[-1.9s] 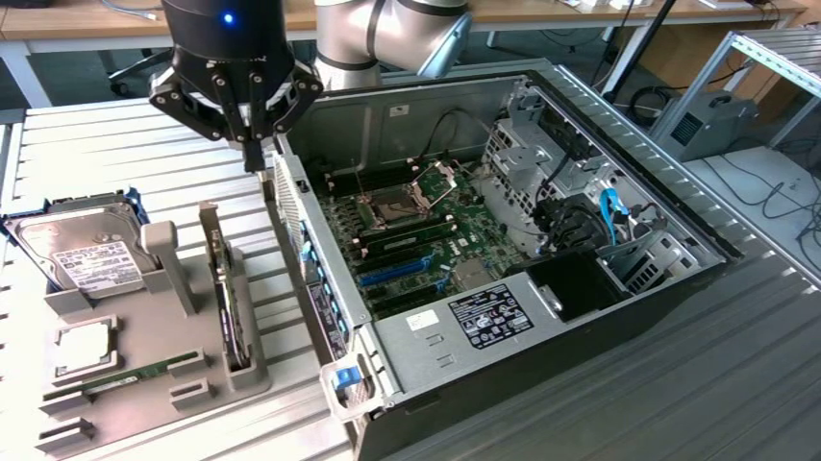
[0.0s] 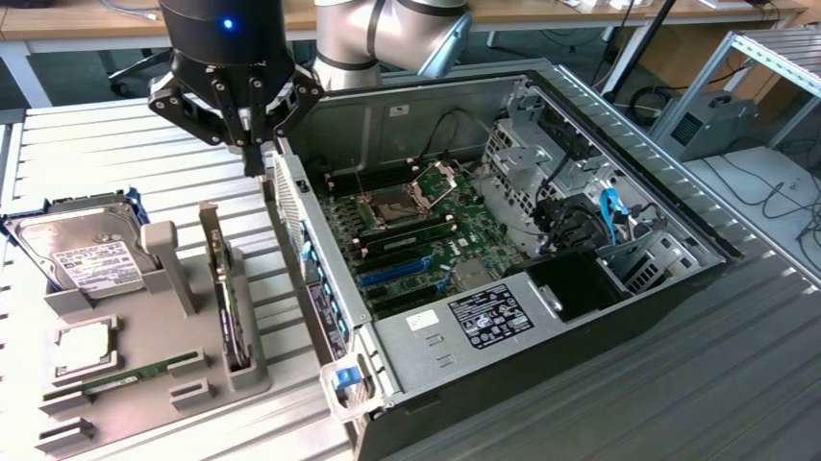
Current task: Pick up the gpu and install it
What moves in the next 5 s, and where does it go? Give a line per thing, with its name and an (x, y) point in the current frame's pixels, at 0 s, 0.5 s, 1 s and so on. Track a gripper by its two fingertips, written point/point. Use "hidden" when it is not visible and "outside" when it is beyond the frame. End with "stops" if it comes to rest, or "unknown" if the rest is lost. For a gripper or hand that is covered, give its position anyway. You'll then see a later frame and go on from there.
gripper: (257, 169)/(256, 169) (256, 171)/(256, 171) (255, 172)/(255, 172) (255, 173)/(254, 173) (254, 174)/(254, 175) (254, 175)/(253, 176) (253, 176)/(253, 176) (253, 177)/(252, 177) (253, 184)/(252, 184) (255, 191)/(254, 191) (259, 205)/(258, 205)

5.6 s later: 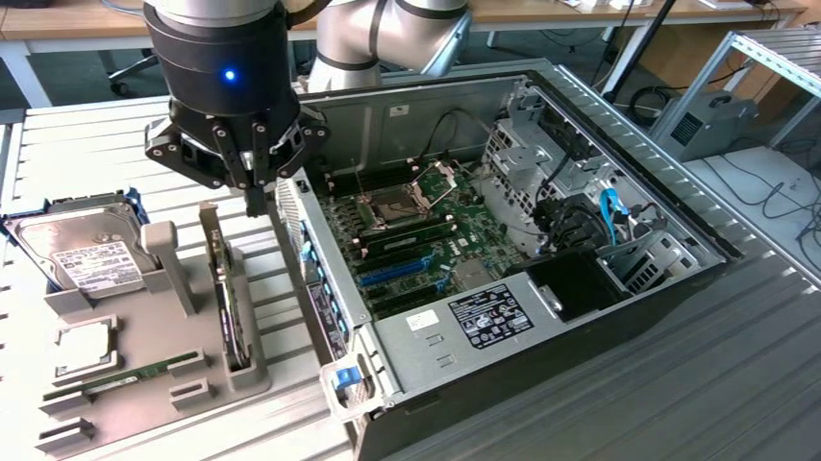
gripper: (260, 209)/(259, 209) (260, 210)/(260, 211) (261, 213)/(261, 213) (262, 215)/(261, 215) (262, 217)/(262, 218) (263, 220)/(262, 220) (263, 223)/(262, 223) (262, 225)/(261, 225) (259, 228)/(258, 229) (254, 232)/(253, 232) (251, 236)/(250, 236)

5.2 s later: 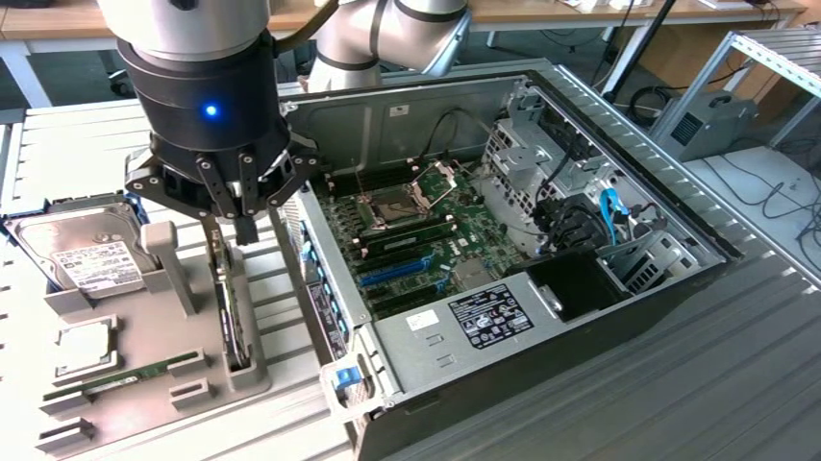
gripper: (250, 236)/(250, 236) (250, 236)/(250, 236) (250, 236)/(250, 236) (261, 234)/(239, 239) (270, 232)/(229, 240) (270, 233)/(229, 241) (270, 234)/(229, 242) stops

